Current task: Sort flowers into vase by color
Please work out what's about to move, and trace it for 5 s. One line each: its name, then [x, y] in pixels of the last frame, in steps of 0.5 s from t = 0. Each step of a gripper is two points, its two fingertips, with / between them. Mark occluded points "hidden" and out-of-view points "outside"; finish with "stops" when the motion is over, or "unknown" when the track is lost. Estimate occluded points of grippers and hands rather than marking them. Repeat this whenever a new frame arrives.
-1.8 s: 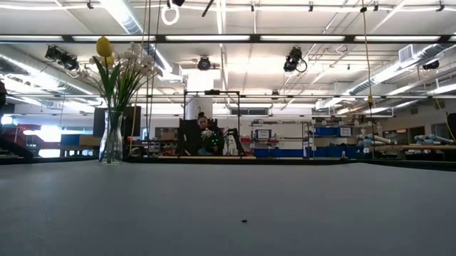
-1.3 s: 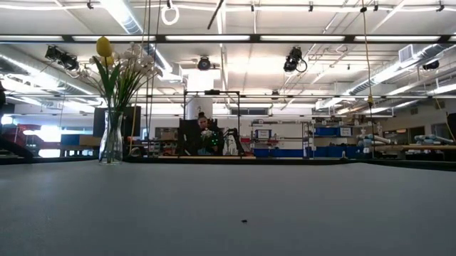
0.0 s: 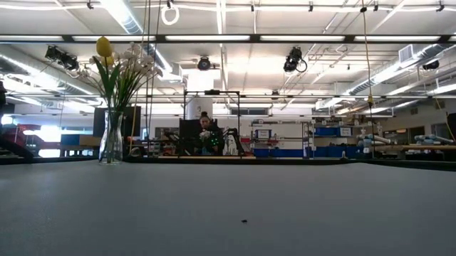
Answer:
dark green flower stem: hidden hidden [134, 6] [132, 8] [128, 10] [125, 10] [124, 10] [106, 7] hidden hidden hidden

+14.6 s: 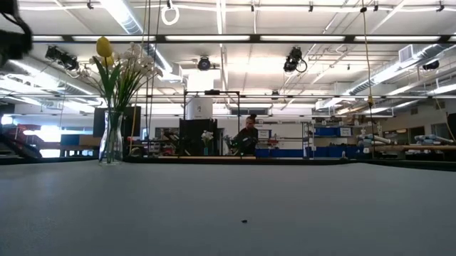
robot's left gripper: outside outside outside [146, 10]/[146, 10] [140, 38]/[140, 38] [131, 59]/[131, 59] [120, 66]/[120, 66] [117, 75]/[117, 75] stops
robot's right gripper: outside outside outside outside [346, 14]/[342, 27] [351, 44]/[347, 56] [354, 59]/[350, 71] stops

